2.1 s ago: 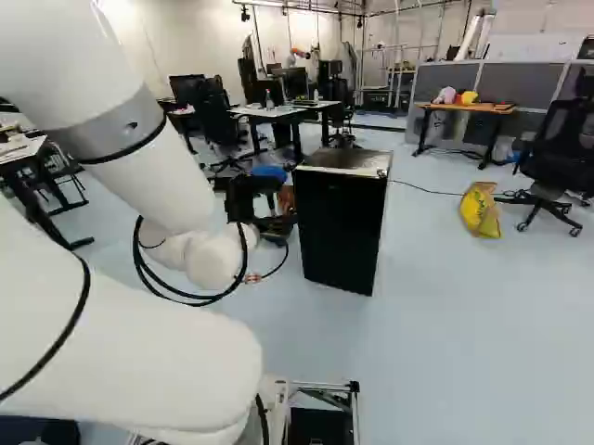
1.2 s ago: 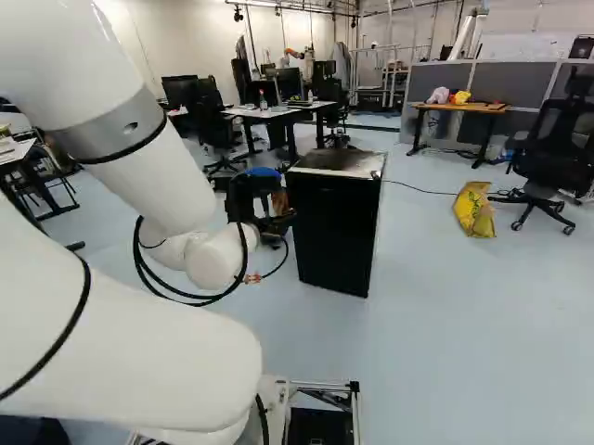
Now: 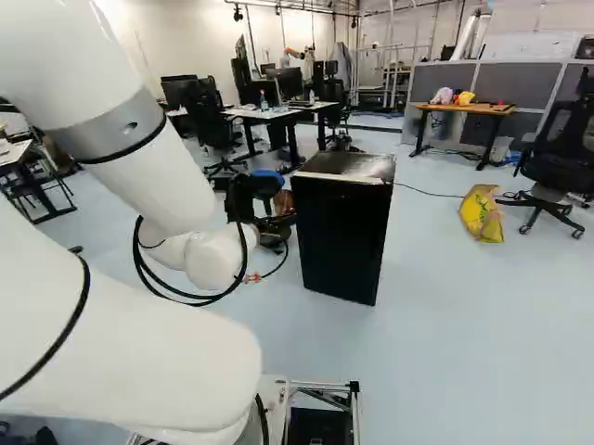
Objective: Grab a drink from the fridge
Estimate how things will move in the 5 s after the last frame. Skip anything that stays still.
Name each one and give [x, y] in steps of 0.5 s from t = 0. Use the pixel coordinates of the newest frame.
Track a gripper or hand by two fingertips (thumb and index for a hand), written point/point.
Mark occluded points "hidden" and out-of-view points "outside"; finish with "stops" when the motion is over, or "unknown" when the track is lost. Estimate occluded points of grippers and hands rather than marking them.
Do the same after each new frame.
black mini fridge door: [341, 240] [328, 239] [313, 238] [309, 240] [315, 243] [324, 248] [328, 250] stops

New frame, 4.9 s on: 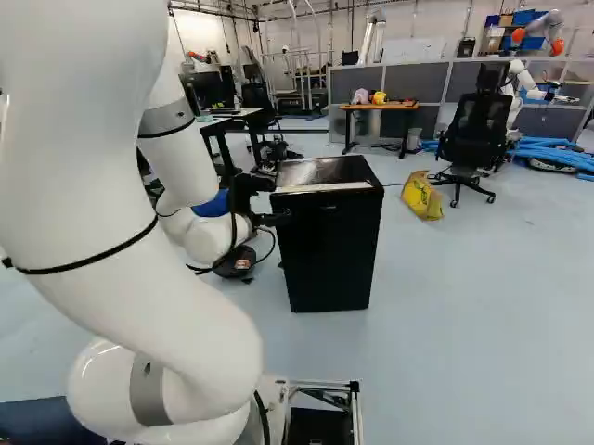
robot gripper: [249, 203]/[289, 212] [249, 201]/[287, 210] [249, 202]/[286, 210] [252, 202]/[285, 211] [257, 202]/[287, 211] [262, 200]/[290, 210] [266, 198]/[292, 210] stops

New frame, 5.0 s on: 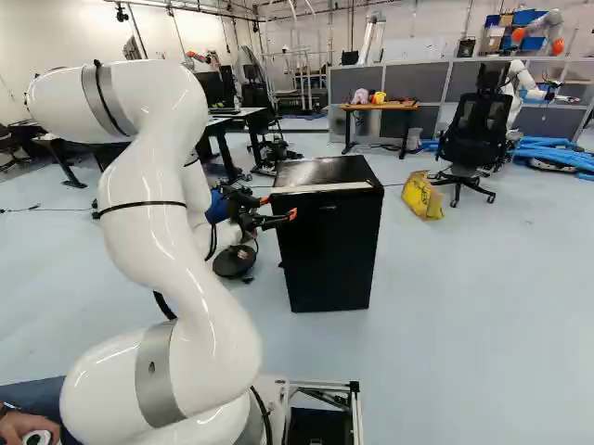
black mini fridge door: [329, 250] [329, 250] [329, 253] [329, 256] [329, 259] [329, 261] [331, 262] [332, 266] [334, 270] [339, 273] [345, 277]
robot gripper: [270, 198]/[296, 212] [269, 199]/[296, 213] [273, 201]/[297, 216] [276, 202]/[298, 219] [278, 206]/[299, 223] [280, 209]/[301, 229] [282, 213]/[304, 235] [288, 218]/[307, 242] [295, 224]/[311, 250] [306, 230]/[316, 261] [318, 237]/[320, 271]

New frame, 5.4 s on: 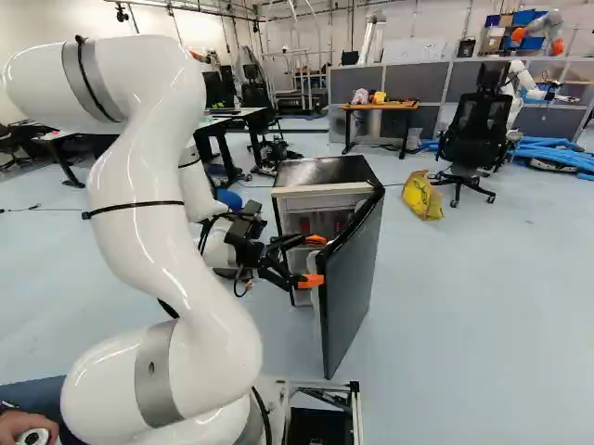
black mini fridge door: [349, 280] [355, 282] [360, 284] [367, 286] [379, 288] [397, 289] [414, 288] [428, 284] stops
robot gripper: [327, 242]/[324, 280] [336, 249]/[324, 292] [349, 249]/[327, 290] [364, 249]/[337, 286] [384, 245]/[351, 279] [403, 240]/[367, 271] [422, 237]/[383, 265] [437, 234]/[398, 262] [436, 233]/[401, 263] [431, 225]/[408, 261] [417, 214]/[410, 252]

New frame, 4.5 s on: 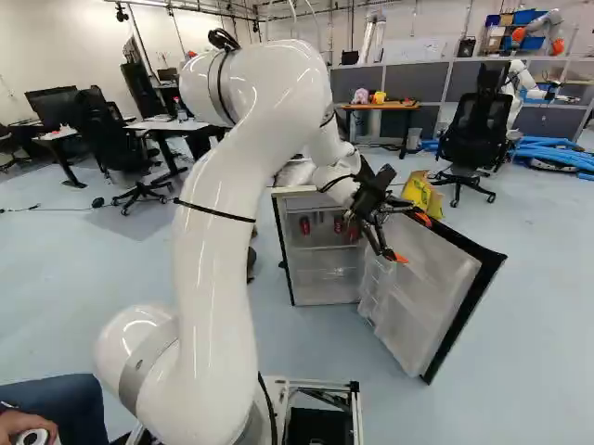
robot gripper: [431, 225]/[408, 261] [417, 214]/[410, 252] [397, 205]/[403, 242] [372, 200]/[391, 232] [354, 200]/[378, 226] [334, 205]/[366, 224] [318, 215]/[356, 226] [311, 221]/[347, 231] [307, 227]/[340, 235] [306, 230]/[339, 239] [307, 232]/[339, 241]

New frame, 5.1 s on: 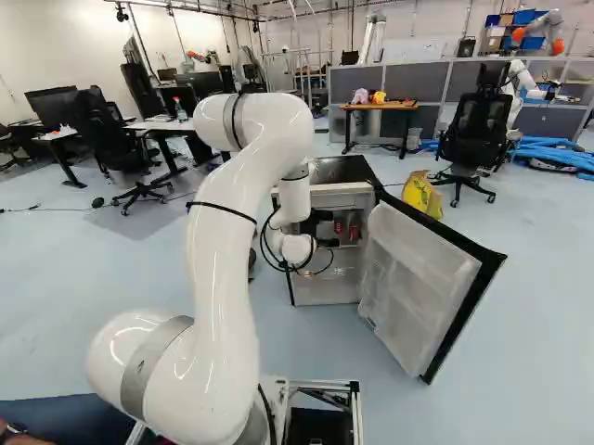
robot gripper: [307, 233]/[339, 241] [309, 235]/[341, 243] [313, 235]/[344, 245] [317, 237]/[349, 246] [321, 240]/[352, 249] [324, 242]/[353, 251] [327, 240]/[355, 248] [331, 237]/[359, 245] [334, 235]/[361, 242] [336, 233]/[361, 239] [339, 233]/[359, 238]
human hand on the right: outside outside [35, 443]/[71, 439] [40, 419]/[71, 410] [39, 400]/[68, 393] [40, 401]/[70, 393] [45, 398]/[74, 389] [45, 398]/[74, 389] [45, 397]/[74, 388] [45, 394]/[75, 389] [46, 389]/[75, 389]
human hand on the left: outside outside outside [42, 426]/[66, 433] [37, 415]/[63, 419] [36, 415]/[63, 420] [41, 409]/[68, 416] stops

